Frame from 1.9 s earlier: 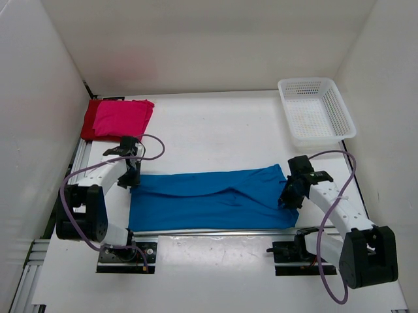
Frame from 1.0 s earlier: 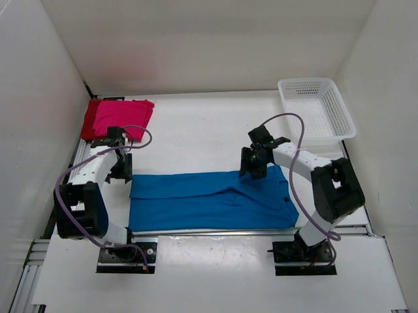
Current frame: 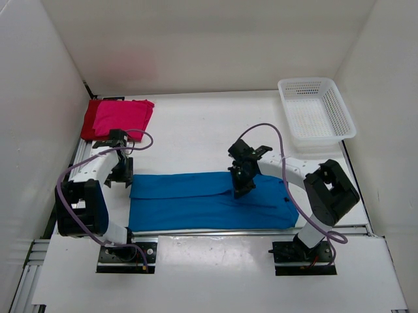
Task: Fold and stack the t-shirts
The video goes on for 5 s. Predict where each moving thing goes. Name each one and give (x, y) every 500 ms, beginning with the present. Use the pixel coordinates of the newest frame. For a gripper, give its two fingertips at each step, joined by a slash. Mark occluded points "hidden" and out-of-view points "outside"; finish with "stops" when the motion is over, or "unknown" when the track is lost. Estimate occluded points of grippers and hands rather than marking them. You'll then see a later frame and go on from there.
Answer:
blue t-shirt: (214, 199) (214, 199) (214, 199) (213, 195) (208, 185) (204, 175) (203, 174) (198, 169) (199, 161) stops
robot's left gripper: (111, 186)/(125, 186) (110, 187)/(125, 188) (114, 173)/(129, 173) (118, 178)/(133, 178) (107, 185)/(122, 183) (109, 186)/(125, 184) (113, 185)/(128, 184) (113, 188)/(129, 187) (121, 185)/(136, 185) (119, 175)/(136, 176) (97, 183)/(120, 179)
robot's right gripper: (235, 197)/(235, 197) (234, 206)/(239, 204) (265, 176)/(280, 181) (267, 169)/(271, 171) (235, 124)/(241, 126) (247, 123)/(261, 130) (265, 154)/(275, 161) (261, 143)/(262, 143) (235, 106)/(245, 112) (247, 123)/(266, 129) (233, 176)/(253, 179)

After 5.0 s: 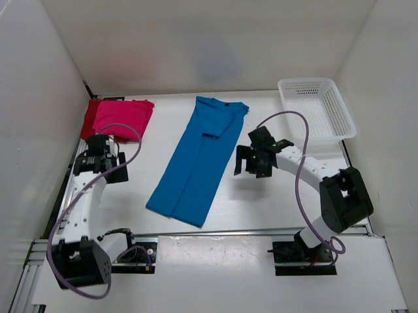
blue t-shirt: (199, 161) (199, 161) (201, 161) (208, 162) (213, 163) (213, 163) (213, 162) (214, 157) (214, 146) (214, 140) (214, 140)
robot's left gripper: (99, 183)/(121, 179) (89, 193)/(114, 186) (91, 198)/(116, 192) (111, 207)/(131, 204) (163, 197)/(178, 205) (176, 210)/(186, 219) (185, 220)/(185, 220) (186, 217)/(186, 217) (188, 162)/(188, 162) (189, 150)/(189, 150) (181, 142)/(194, 146)
robot's right gripper: (235, 174)/(255, 176) (205, 206)/(217, 210) (193, 216)/(199, 220) (222, 220)/(222, 220) (239, 217)/(242, 218) (239, 219)/(243, 221) (234, 221)/(243, 223) (239, 220)/(239, 220) (237, 162)/(237, 162) (240, 145)/(240, 145) (239, 140)/(245, 142)

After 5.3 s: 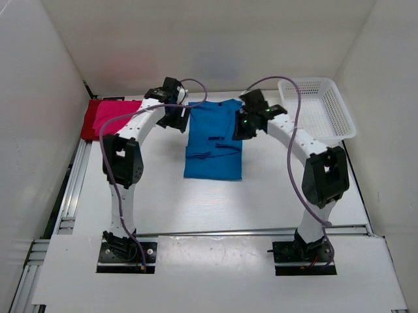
blue t-shirt: (214, 140) (214, 139) (214, 138) (215, 135) (216, 134) (216, 134) (216, 134) (216, 136) (219, 154) (224, 175) (226, 178)
robot's left gripper: (166, 128)/(182, 132) (155, 140)/(172, 144) (155, 141)/(172, 144) (155, 141)/(172, 145) (158, 148)/(175, 152) (172, 155)/(188, 159) (186, 169)/(193, 170) (191, 170)/(191, 170) (181, 192)/(187, 195) (188, 171)/(199, 183) (209, 178)/(221, 196)
robot's right gripper: (233, 139)/(235, 139) (214, 161)/(214, 161) (212, 154)/(212, 154) (217, 138)/(217, 138) (224, 129)/(227, 129) (239, 148)/(253, 151) (230, 175)/(244, 180) (238, 169)/(238, 169) (245, 189)/(245, 189) (254, 216)/(254, 216) (257, 219)/(257, 219)

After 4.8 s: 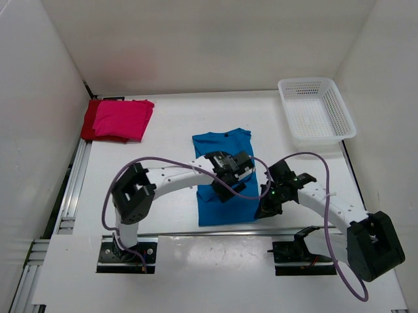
blue t-shirt: (226, 178) (227, 179) (228, 179) (228, 180) (228, 180) (227, 180) (227, 180) (227, 179) (227, 177) (226, 165) (226, 155)
robot's left gripper: (208, 177)/(220, 195) (203, 177)/(215, 194) (192, 166)/(205, 180) (187, 153)/(204, 166) (183, 222)/(195, 236) (189, 223)/(200, 232) (195, 226)/(200, 229) (194, 224)/(202, 229) (197, 225)/(197, 225) (195, 193)/(195, 193) (192, 138)/(192, 138)
robot's right gripper: (255, 217)/(255, 217) (257, 219)/(257, 219) (258, 223)/(258, 223) (258, 224)/(258, 224) (257, 224)/(257, 224) (253, 224)/(253, 224) (252, 224)/(252, 224) (252, 224)/(252, 224) (253, 224)/(253, 224) (255, 189)/(255, 189) (252, 137)/(252, 137)

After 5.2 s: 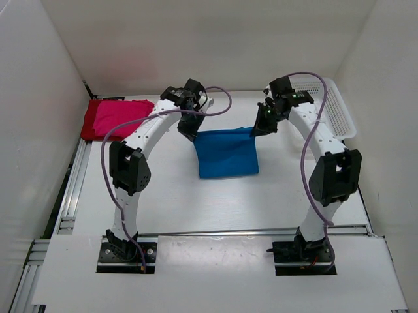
blue t-shirt: (226, 153) (228, 153) (228, 157) (227, 157) (225, 157) (223, 154) (223, 146) (227, 142) stops
robot's left gripper: (193, 140)/(193, 140) (195, 145)/(195, 145) (196, 162)/(196, 162) (196, 163)/(196, 163) (195, 154)/(195, 154) (192, 143)/(192, 143) (194, 129)/(194, 129) (189, 116)/(202, 119) (186, 122)/(202, 125) (197, 130)/(210, 133) (200, 139)/(213, 140)
robot's right gripper: (252, 135)/(252, 135) (261, 163)/(261, 163) (261, 168)/(261, 168) (258, 167)/(258, 167) (254, 156)/(254, 156) (247, 140)/(247, 140) (247, 131)/(247, 131) (253, 124)/(260, 129) (249, 128)/(254, 130) (248, 138)/(260, 143) (244, 139)/(251, 143)

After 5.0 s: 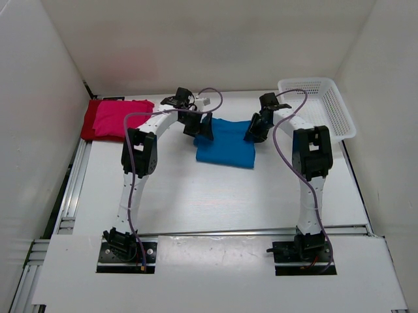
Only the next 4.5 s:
blue t-shirt: (226, 143) (229, 149) (192, 136) (187, 129) (177, 121) (152, 112) (125, 103) (119, 106) (117, 113) (117, 113)
robot's left gripper: (200, 139)/(213, 140) (211, 153)/(211, 153) (173, 135)/(173, 135) (169, 129)/(169, 129) (158, 119)/(158, 119) (133, 105)/(134, 105) (98, 96)/(99, 96) (80, 104)/(98, 100) (78, 92)/(101, 88) (86, 168)/(109, 160)
robot's right gripper: (244, 139)/(251, 143) (241, 142)/(245, 144) (244, 143)/(252, 147) (246, 143)/(254, 147) (247, 148)/(255, 152) (247, 148)/(255, 152) (247, 148)/(255, 152) (247, 150)/(254, 154) (250, 144)/(260, 149) (258, 163)/(278, 169)

